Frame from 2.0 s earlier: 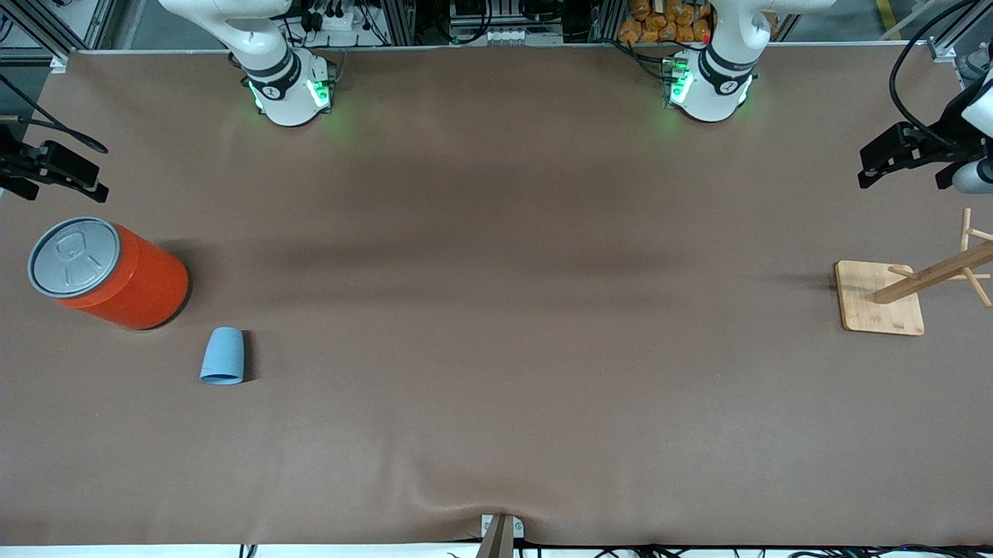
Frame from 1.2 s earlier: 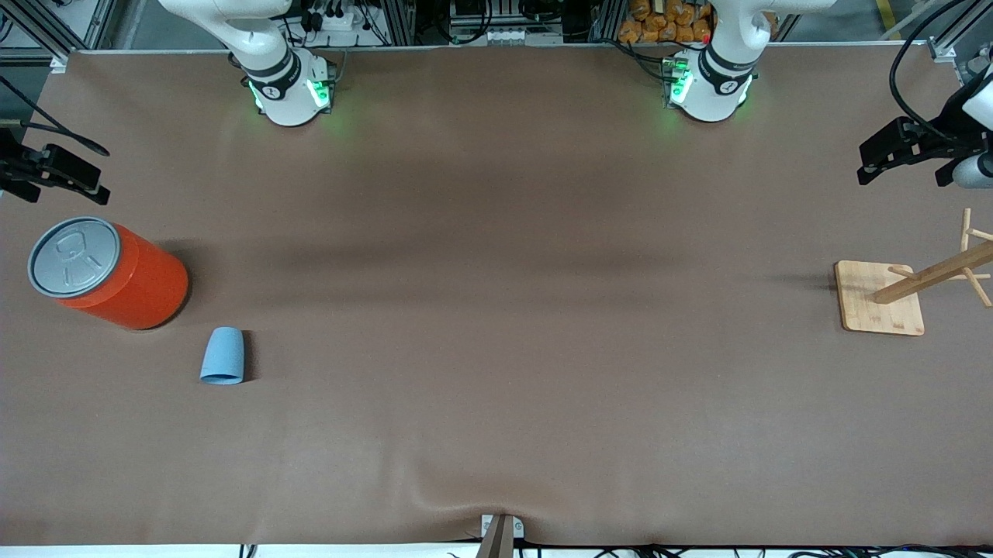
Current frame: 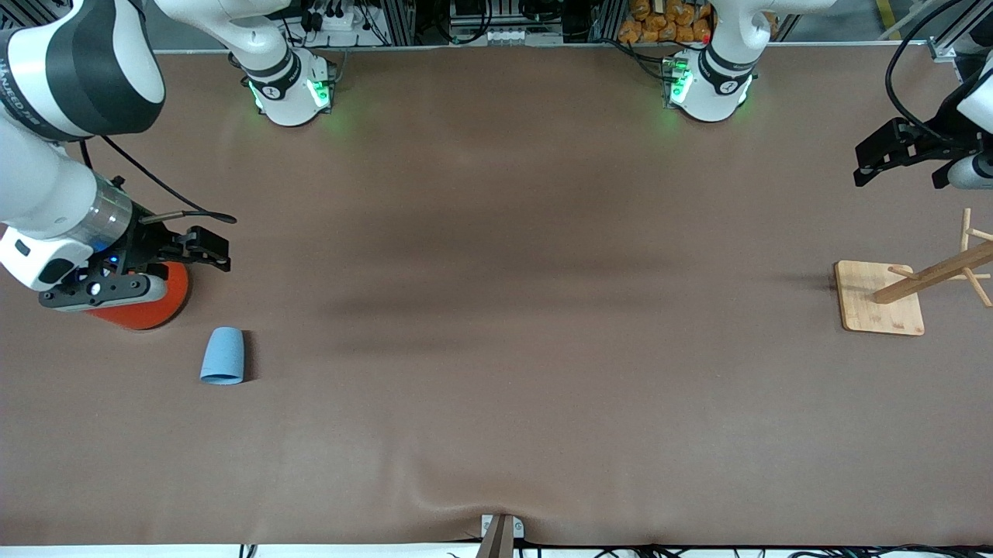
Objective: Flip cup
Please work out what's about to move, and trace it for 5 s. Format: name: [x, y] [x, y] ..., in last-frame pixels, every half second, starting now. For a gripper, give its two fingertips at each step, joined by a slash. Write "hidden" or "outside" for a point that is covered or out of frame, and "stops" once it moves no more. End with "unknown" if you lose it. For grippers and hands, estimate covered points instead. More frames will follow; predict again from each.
light blue cup: [223, 357] [223, 357] [223, 357] [223, 357] [223, 357] [223, 357] [223, 357] [223, 358] [222, 360] [221, 363] [252, 363]
robot's left gripper: [858, 182]/[930, 183] [860, 181]/[932, 182] [860, 181]/[933, 182] [863, 180]/[936, 181] [863, 177]/[935, 178] [863, 177]/[935, 177] [862, 177]/[934, 178] [858, 182]/[929, 183] [856, 185]/[926, 186] [846, 201]/[915, 202] [838, 214]/[905, 215]
robot's right gripper: [169, 273]/[226, 265] [196, 309]/[249, 302] [190, 312]/[240, 308] [177, 324]/[226, 320] [166, 345]/[212, 339] [176, 358]/[221, 351] [192, 367]/[235, 359] [196, 369]/[239, 360] [205, 366]/[242, 361] [205, 370]/[239, 361] [205, 386]/[238, 366]

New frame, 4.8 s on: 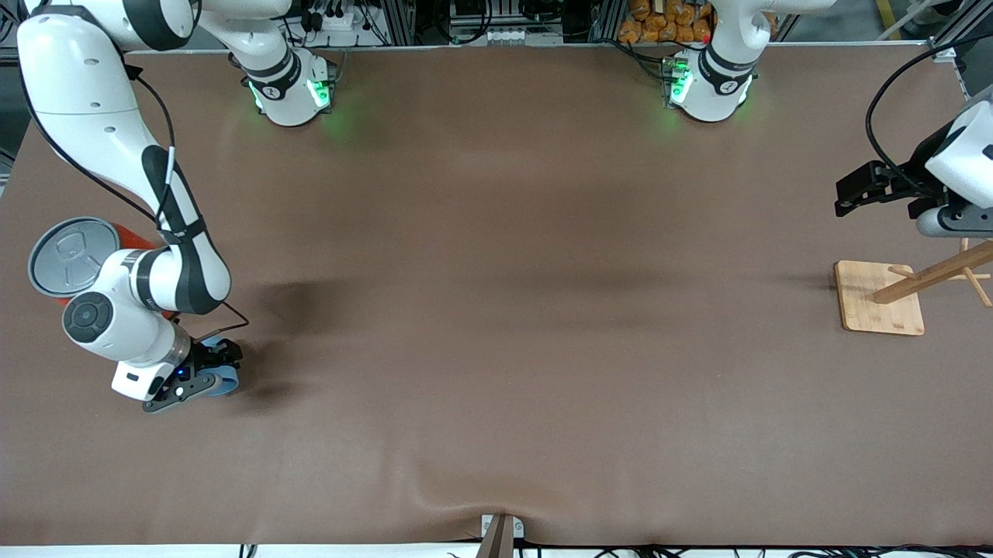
light blue cup: [219, 367] [294, 358] [379, 339] [457, 315] [482, 311] [486, 310] [486, 313] [488, 315] [491, 303] [493, 295] [493, 293]
robot's left gripper: [839, 211]/[907, 213] [837, 214]/[904, 215] [823, 221]/[885, 223] [813, 242]/[865, 241] [791, 255]/[838, 256] [775, 261]/[819, 261] [772, 262]/[814, 262] [756, 265]/[794, 265] [727, 286]/[755, 283] [648, 306]/[670, 301] [567, 309]/[589, 301]
robot's right gripper: [199, 380]/[233, 365] [252, 376]/[281, 351] [363, 360]/[382, 326] [464, 325]/[470, 291] [494, 327]/[492, 296] [496, 326]/[493, 296] [494, 329]/[491, 294] [481, 325]/[488, 288] [481, 307]/[500, 272] [459, 301]/[491, 271] [402, 332]/[444, 307]

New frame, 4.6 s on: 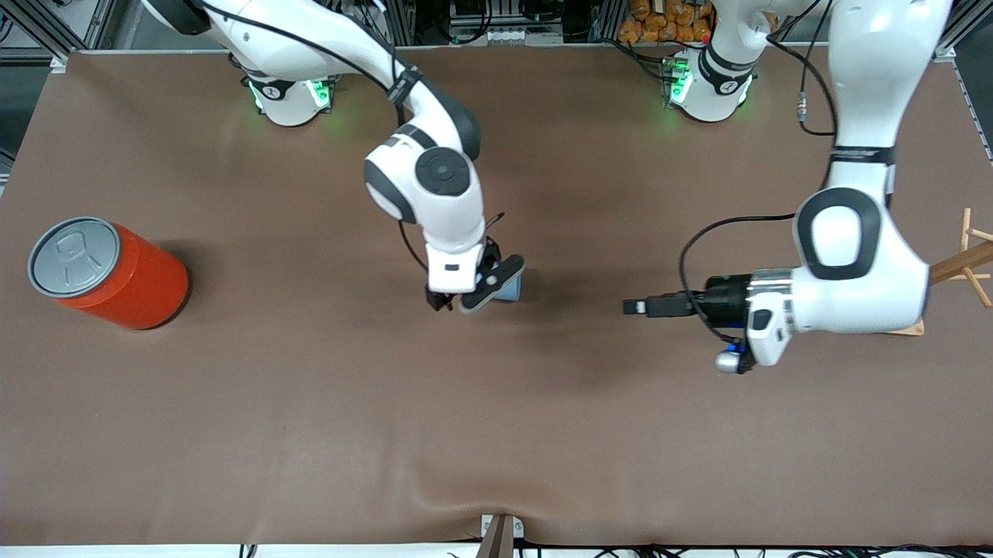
light blue cup: [493, 293] [493, 293] [493, 293] [493, 293] [493, 293] [493, 294] [521, 302] [624, 318] [703, 325] [755, 325] [751, 325]
robot's left gripper: [625, 307]/[647, 302] [555, 308]/[574, 300] [514, 299]/[530, 292] [521, 303]/[535, 303] [518, 305]/[530, 308] [497, 296]/[506, 298] [495, 303]/[496, 303] [584, 326]/[586, 326] [736, 325]/[739, 324] [747, 331]/[749, 330] [733, 333]/[745, 327]
robot's right gripper: [449, 305]/[484, 276] [388, 339]/[431, 315] [318, 368]/[369, 349] [215, 315]/[274, 304] [69, 253]/[132, 243] [23, 201]/[86, 199] [15, 182]/[79, 185] [14, 181]/[78, 186] [14, 181]/[78, 186] [12, 181]/[77, 185] outside/[66, 183]

